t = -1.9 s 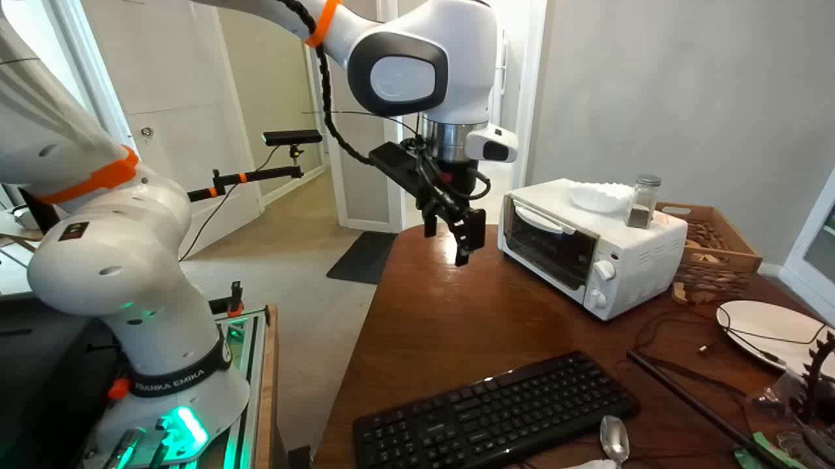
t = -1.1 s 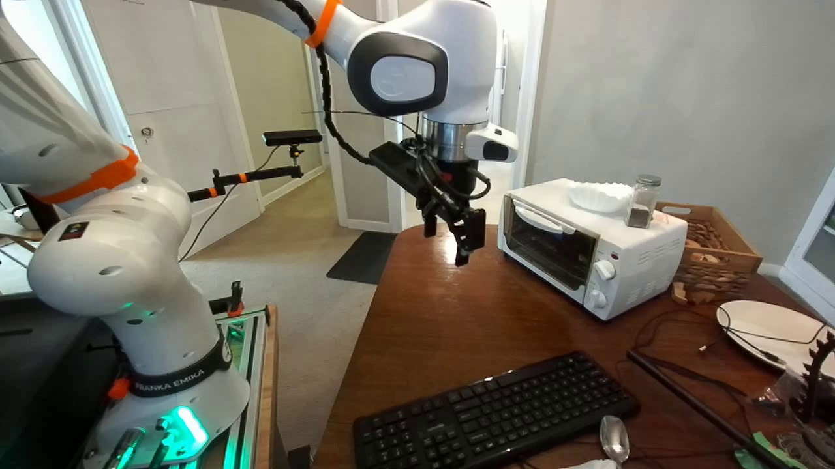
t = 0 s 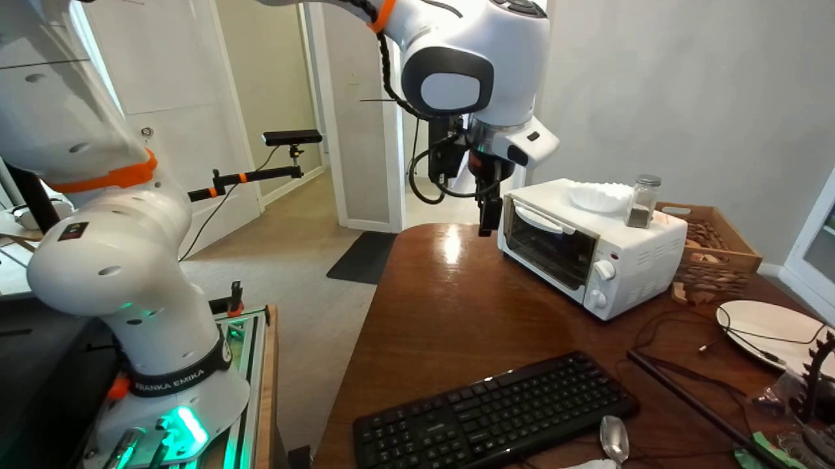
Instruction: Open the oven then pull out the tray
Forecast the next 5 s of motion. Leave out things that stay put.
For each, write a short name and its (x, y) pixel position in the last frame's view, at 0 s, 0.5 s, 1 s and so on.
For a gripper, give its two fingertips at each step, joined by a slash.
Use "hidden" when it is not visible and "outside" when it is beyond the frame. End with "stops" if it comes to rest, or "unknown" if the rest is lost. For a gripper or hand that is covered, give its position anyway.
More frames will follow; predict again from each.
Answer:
gripper: (484, 236)/(479, 204) (487, 231)/(487, 198) (487, 231)/(487, 198) (500, 219)/(511, 185) (503, 229)/(526, 200) (516, 238)/(544, 212) (526, 243)/(555, 218) (526, 239)/(555, 215) (527, 243)/(556, 221) (521, 246)/(550, 225) (501, 251)/(532, 235)

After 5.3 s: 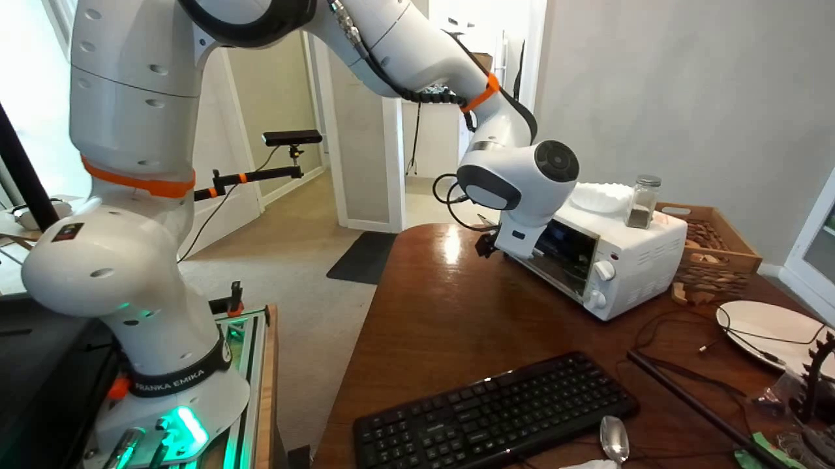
glass oven door with white handle: (528, 257) (514, 282) stops
gripper: (486, 256)/(519, 244) (474, 287)/(508, 283) (480, 284)/(515, 280) (474, 241)/(506, 225) (437, 219)/(460, 197) (435, 233)/(447, 209) (440, 233)/(454, 208) (443, 245)/(468, 222) (461, 253)/(490, 230) (475, 266)/(503, 242) (481, 262)/(509, 237)

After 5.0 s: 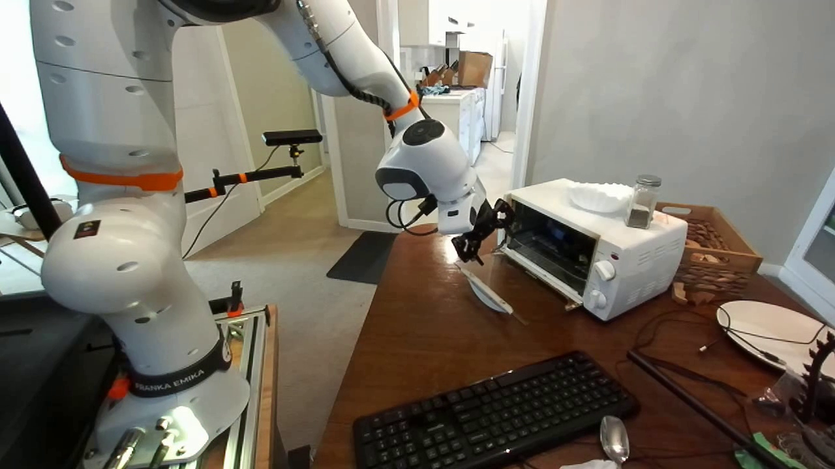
gripper: (481, 262)/(509, 237) (499, 261)/(524, 234) (513, 264)/(533, 236) (519, 268)/(538, 240) (522, 266)/(540, 237) (526, 266)/(541, 239) (539, 258)/(546, 243) (546, 256)/(554, 240) (550, 257)/(555, 245) (554, 249)/(554, 249) (545, 247)/(545, 247)

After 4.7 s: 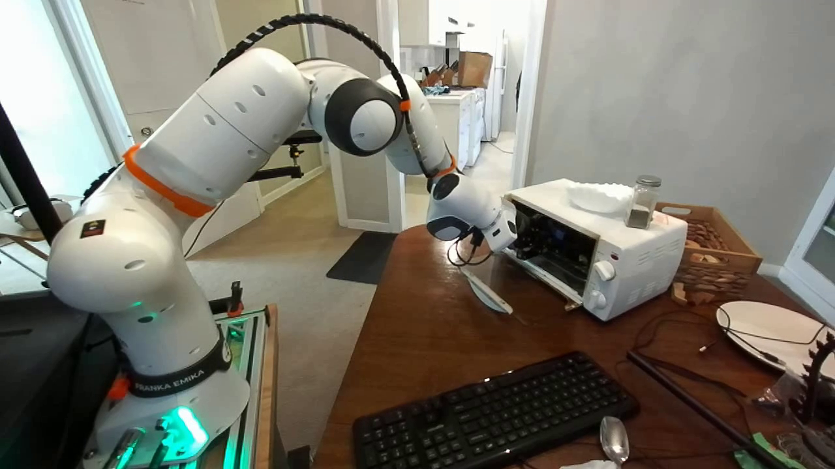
gripper: (553, 248)/(553, 248) (542, 247)/(542, 246) (538, 250)/(544, 235) (537, 252)/(545, 234) (542, 252)/(544, 246) (534, 250)/(534, 250) (528, 249)/(530, 246) (520, 248)/(522, 244) (509, 258)/(509, 258) (515, 277)/(522, 268) (526, 270)/(539, 253)

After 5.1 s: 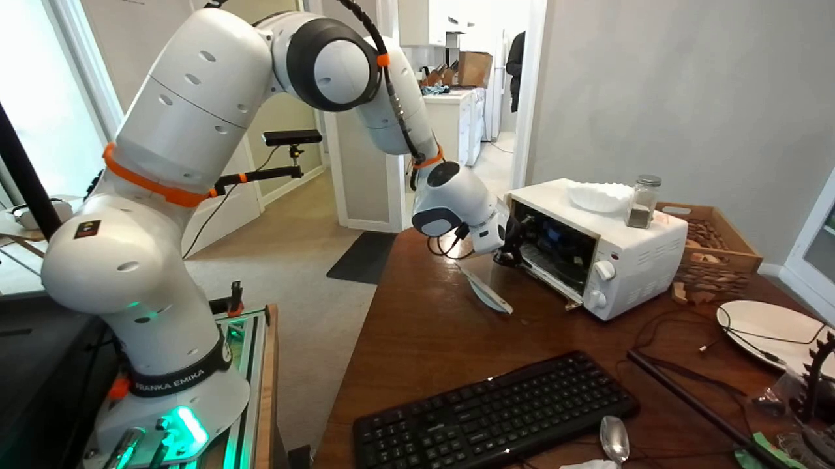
glass oven door with white handle: (511, 287) (511, 287) (511, 287) (511, 287) (511, 287) (505, 284) (495, 281) (488, 279) stops
metal oven tray: (556, 257) (556, 257) (556, 257) (556, 257) (556, 257) (551, 258) (542, 257) (534, 257) stops
white toaster oven: (592, 248) (592, 248) (592, 248) (592, 248) (592, 248) (587, 245) (578, 243) stops
white scalloped bowl: (600, 197) (600, 197) (600, 197) (600, 197) (600, 197) (593, 196) (582, 194) (574, 193) stops
glass pepper shaker: (643, 202) (643, 202) (643, 202) (643, 202) (643, 202) (635, 201) (621, 199) (612, 198) stops
gripper: (529, 265)/(539, 251) (532, 262)/(539, 253) (539, 265)/(547, 254) (543, 263)/(548, 255) (542, 263)/(547, 255) (533, 262)/(537, 254) (516, 259)/(521, 251) (507, 261)/(512, 254) (505, 261)/(510, 254) stops

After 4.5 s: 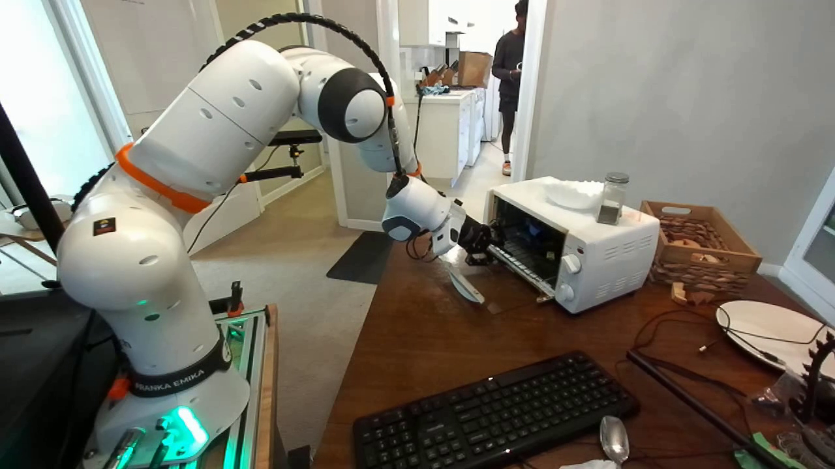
gripper: (504, 261)/(509, 254) (501, 266)/(509, 253) (488, 264)/(505, 237) (481, 264)/(495, 245) (508, 257)/(516, 244) (525, 256)/(533, 244) (533, 256)/(540, 246) (535, 256)/(538, 252) (535, 256)/(538, 252) (522, 249)/(525, 246) (512, 248)/(515, 245)

